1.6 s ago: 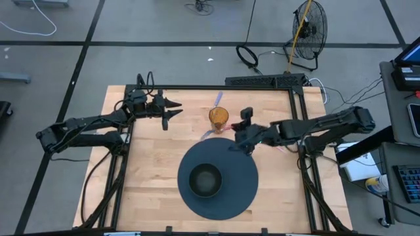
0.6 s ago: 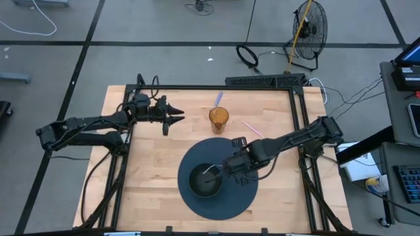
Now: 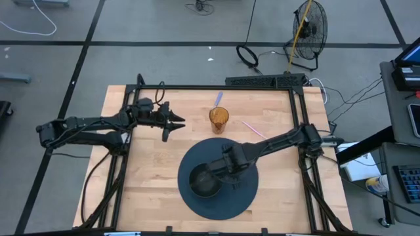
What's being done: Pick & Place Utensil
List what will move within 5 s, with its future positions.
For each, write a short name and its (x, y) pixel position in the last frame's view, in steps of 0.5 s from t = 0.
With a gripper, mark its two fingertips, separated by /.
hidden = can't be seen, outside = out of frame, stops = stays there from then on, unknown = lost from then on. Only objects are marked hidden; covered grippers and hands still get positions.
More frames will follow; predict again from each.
robot's left gripper: (185, 121)/(185, 126) (186, 125)/(186, 130) (186, 126)/(186, 131) (186, 126)/(186, 131) (186, 126)/(186, 131) (186, 126)/(186, 131) (186, 126)/(186, 131) (186, 126)/(186, 131) (186, 127)/(185, 132) (185, 114)/(186, 119) (196, 95)/(197, 99)
robot's right gripper: (234, 167)/(234, 166) (230, 169)/(229, 168) (227, 170)/(227, 169) (228, 171)/(228, 169) (226, 172)/(226, 170) (225, 170)/(225, 169) (224, 171)/(223, 166) (223, 169)/(221, 163) (223, 157)/(222, 150) (241, 134)/(241, 127) (248, 125)/(250, 120)

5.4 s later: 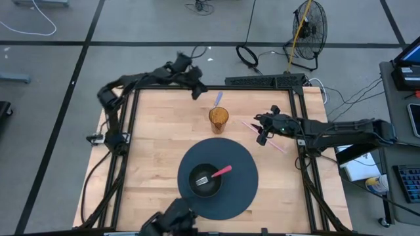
spoon with lavender handle: (217, 104) (217, 104) (217, 104) (217, 104) (217, 104) (217, 104) (217, 104) (217, 104) (215, 105) (207, 109) (201, 113)
robot's left gripper: (207, 88)/(208, 91) (211, 89)/(214, 94) (213, 93)/(218, 99) (219, 90)/(224, 94) (216, 94)/(221, 98) (216, 95)/(220, 101) (215, 100)/(220, 105) (214, 102)/(218, 105) (209, 107)/(213, 110) (200, 112)/(202, 116) (190, 114)/(192, 119)
robot's right gripper: (251, 123)/(254, 118) (254, 121)/(257, 117) (256, 124)/(259, 119) (258, 125)/(261, 120) (258, 126)/(261, 121) (258, 126)/(261, 121) (259, 126)/(261, 121) (259, 126)/(261, 121) (259, 127)/(262, 122) (258, 125)/(261, 120) (257, 129)/(259, 124)

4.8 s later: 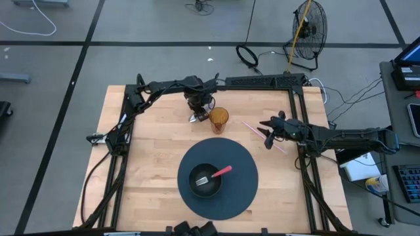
spoon with lavender handle: (202, 112) (198, 113) (197, 113) (197, 110) (196, 109) (191, 106) (184, 102) (186, 112) (192, 131) (198, 147) (203, 163)
robot's left gripper: (193, 114)/(196, 118) (190, 113)/(192, 118) (192, 114)/(192, 115) (194, 110)/(194, 110) (192, 111)/(192, 111) (190, 108)/(190, 108) (182, 105)/(182, 105) (186, 116)/(186, 116) (193, 134)/(193, 134) (194, 152)/(194, 152) (205, 167)/(205, 167)

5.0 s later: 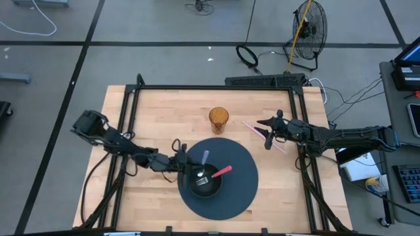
spoon with lavender handle: (203, 163) (207, 169) (207, 170) (212, 175) stops
robot's left gripper: (205, 167)/(205, 167) (209, 173)/(209, 173) (208, 171)/(208, 172) (209, 170)/(209, 172) (209, 167)/(209, 173) (199, 153)/(200, 156) (189, 142)/(190, 146) (181, 139)/(181, 143) (181, 137)/(181, 140) (181, 134)/(181, 138) (181, 133)/(181, 137)
robot's right gripper: (255, 126)/(257, 121) (255, 127)/(257, 122) (255, 127)/(257, 122) (255, 127)/(257, 122) (254, 129)/(256, 124) (250, 139)/(250, 133) (236, 143)/(235, 137) (226, 133)/(225, 126) (224, 128)/(223, 122) (224, 126)/(223, 121) (224, 122)/(222, 116)

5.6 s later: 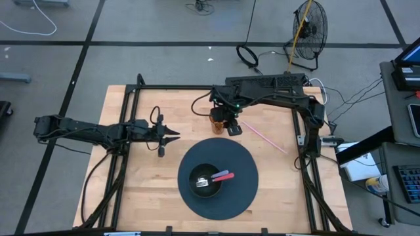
amber cup: (219, 120) (220, 122) (220, 122) (221, 121) (225, 124) (229, 127) (231, 128) hidden hidden (239, 164) (239, 165)
robot's right gripper: (223, 127)/(222, 122) (226, 129)/(224, 124) (225, 128)/(224, 123) (225, 126)/(225, 125) (226, 124)/(226, 124) (230, 127)/(230, 126) (238, 140)/(238, 140) (241, 157)/(241, 157) (239, 167)/(239, 167) (239, 173)/(239, 173) (239, 174)/(239, 174)

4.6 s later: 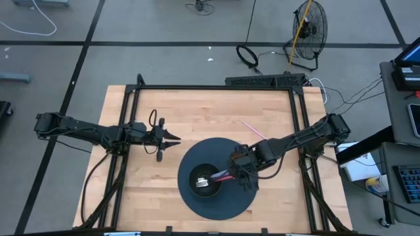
robot's left gripper: (181, 139)/(181, 143) (181, 139)/(181, 143) (181, 139)/(181, 143) (181, 139)/(181, 143) (181, 139)/(181, 143) (181, 140)/(181, 143) (181, 139)/(181, 143) (181, 139)/(181, 142) (181, 138)/(181, 141) (179, 125)/(180, 128) (179, 124)/(180, 127)
robot's right gripper: (239, 173)/(239, 173) (239, 174)/(239, 174) (240, 175)/(240, 174) (239, 177)/(239, 173) (240, 176)/(239, 170) (249, 159)/(248, 152) (261, 141)/(263, 135) (257, 125)/(259, 121) (254, 118)/(256, 114) stops

